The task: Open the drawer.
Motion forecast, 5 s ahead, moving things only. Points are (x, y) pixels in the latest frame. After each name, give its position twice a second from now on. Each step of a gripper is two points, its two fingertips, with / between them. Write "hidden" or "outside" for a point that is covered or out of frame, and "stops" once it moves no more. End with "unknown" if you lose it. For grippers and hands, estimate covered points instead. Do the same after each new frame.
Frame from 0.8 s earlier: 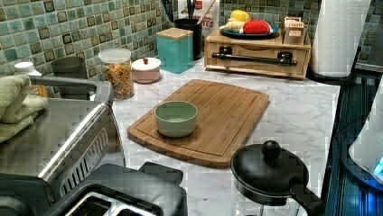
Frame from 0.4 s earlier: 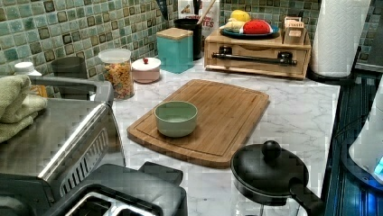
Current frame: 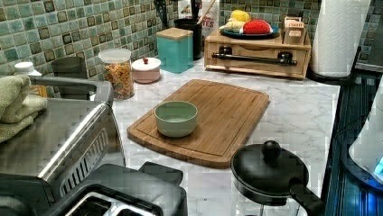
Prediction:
robot gripper: (166, 27)/(195, 23) (185, 32)/(207, 26) (205, 37)/(218, 29) (225, 42)/(230, 33) (237, 44)/(240, 34) (245, 47)/(248, 37) (243, 58)/(245, 47) (240, 69)/(243, 58) (244, 78)/(246, 66) (244, 78)/(245, 72) (241, 79)/(242, 75)

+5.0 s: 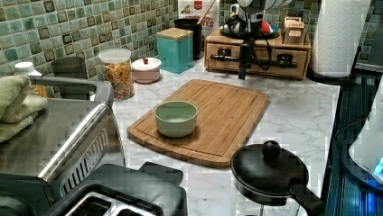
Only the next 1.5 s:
wooden drawer with black handle: (257, 55) (255, 61) (253, 68) (251, 73)
robot gripper: (241, 79)/(242, 75) (235, 87)/(237, 83) (230, 96)/(231, 92) (225, 103)/(227, 98)

